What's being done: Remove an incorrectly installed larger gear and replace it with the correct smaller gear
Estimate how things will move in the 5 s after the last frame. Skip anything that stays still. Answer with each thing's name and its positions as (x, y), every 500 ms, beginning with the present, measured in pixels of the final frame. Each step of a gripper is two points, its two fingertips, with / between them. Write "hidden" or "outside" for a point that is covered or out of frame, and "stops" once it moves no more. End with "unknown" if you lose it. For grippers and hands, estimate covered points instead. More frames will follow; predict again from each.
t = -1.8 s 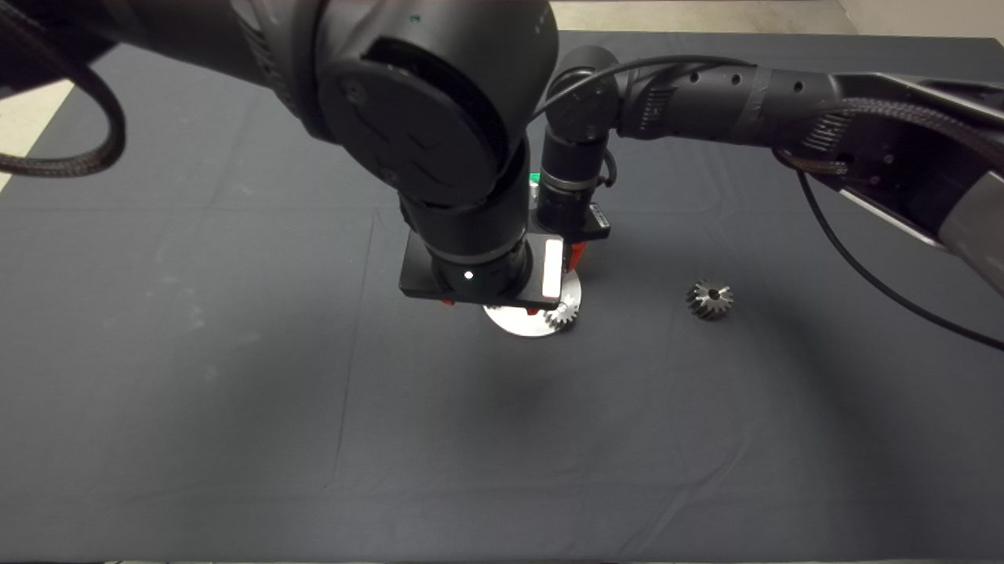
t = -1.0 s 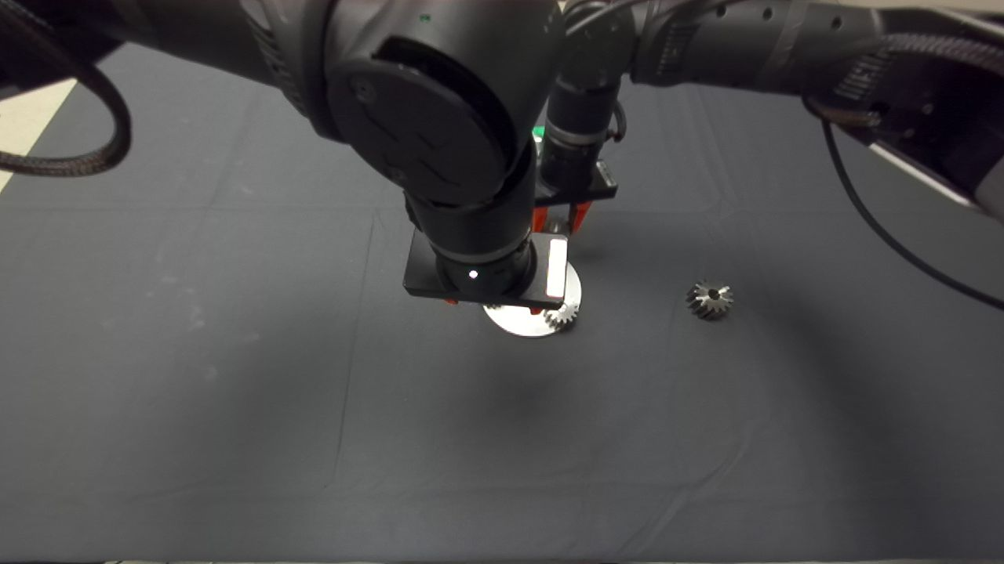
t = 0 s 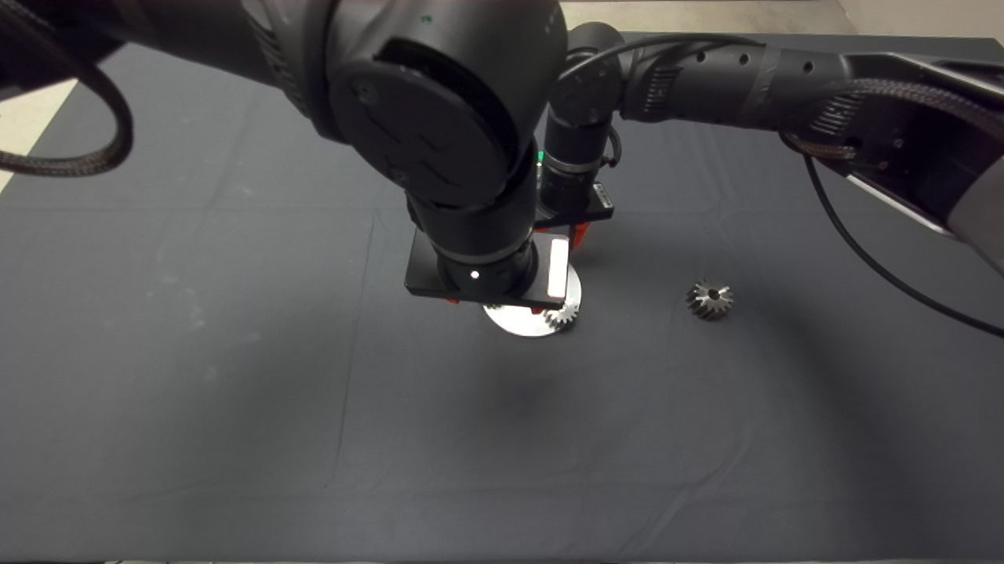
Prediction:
robot's left gripper: (455, 296)/(519, 300) (459, 298)/(523, 302) (483, 297)/(547, 303) (485, 297)/(549, 303) (485, 296)/(549, 303) (486, 297)/(550, 303) (486, 296)/(550, 303) (486, 297)/(550, 303) (486, 296)/(550, 303) (492, 299)/(556, 306) (494, 301)/(558, 308)
robot's right gripper: (543, 256)/(567, 253) (543, 256)/(567, 252) (542, 256)/(566, 252) (540, 259)/(563, 255) (541, 258)/(563, 254) (540, 246)/(562, 242) (540, 242)/(562, 238) (540, 257)/(561, 254) (541, 257)/(562, 253) (558, 238)/(580, 236) (549, 239)/(571, 237)

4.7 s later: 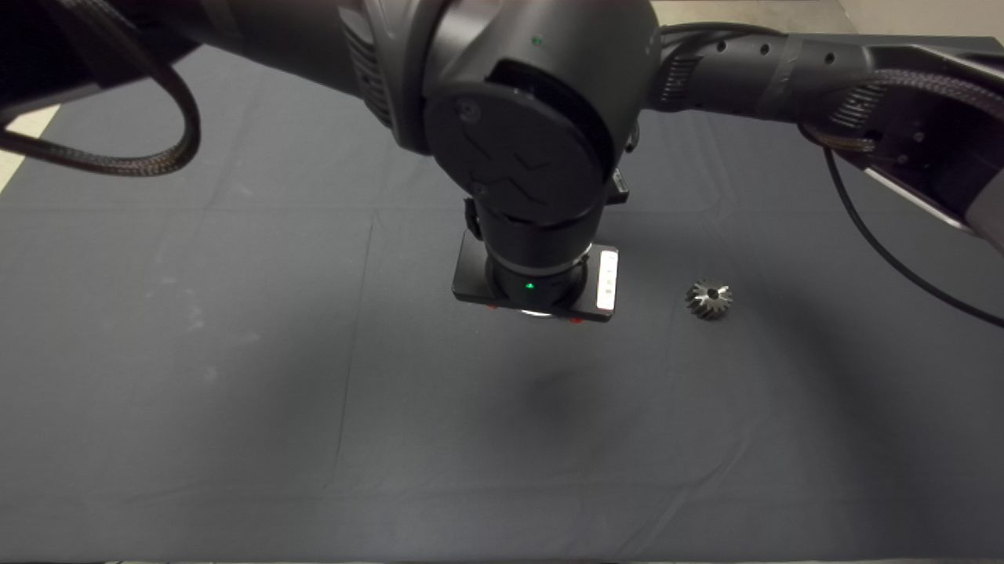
robot's right gripper: (560, 236)/(581, 234) (549, 242)/(571, 240) (554, 250)/(576, 249) (579, 240)/(602, 241) (577, 204)/(601, 205) (577, 222)/(601, 224) (577, 223)/(601, 225) (581, 268)/(603, 271) (561, 261)/(582, 263) (558, 241)/(580, 243) (564, 233)/(586, 235)

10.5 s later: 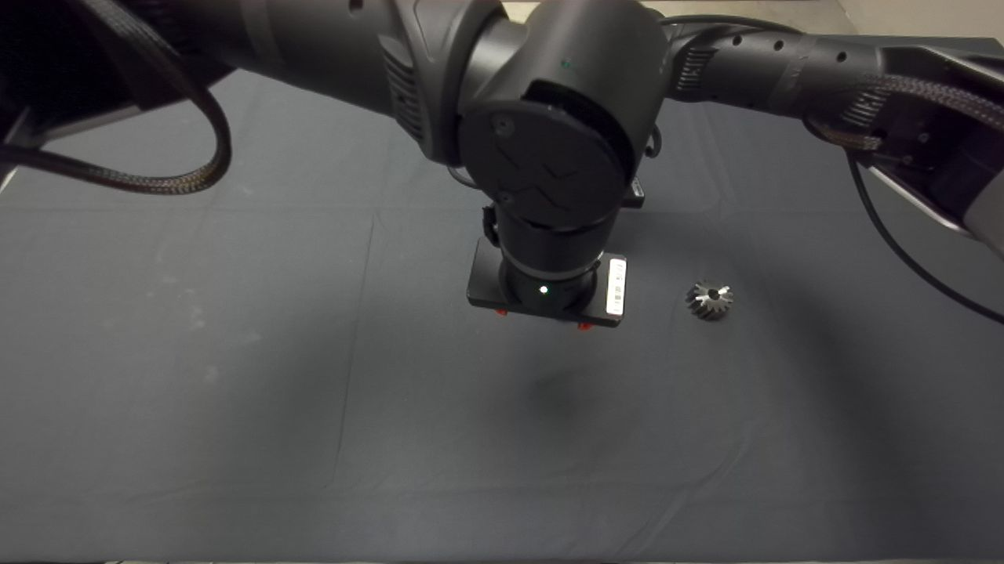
robot's left gripper: (504, 308)/(567, 315) (504, 308)/(567, 315) (504, 307)/(567, 315) (504, 307)/(567, 316) (504, 307)/(567, 316) (504, 308)/(567, 317) (505, 309)/(567, 319) (504, 301)/(565, 310) (470, 279)/(529, 285) (394, 358)/(459, 370) (357, 438)/(429, 451)
robot's right gripper: (573, 241)/(594, 243) (573, 241)/(595, 243) (574, 242)/(596, 243) (581, 243)/(603, 246) (581, 244)/(603, 246) (577, 249)/(602, 252) (578, 274)/(606, 276) (578, 270)/(606, 273) (594, 183)/(631, 181) (694, 242)/(739, 233) (755, 363)/(804, 353)

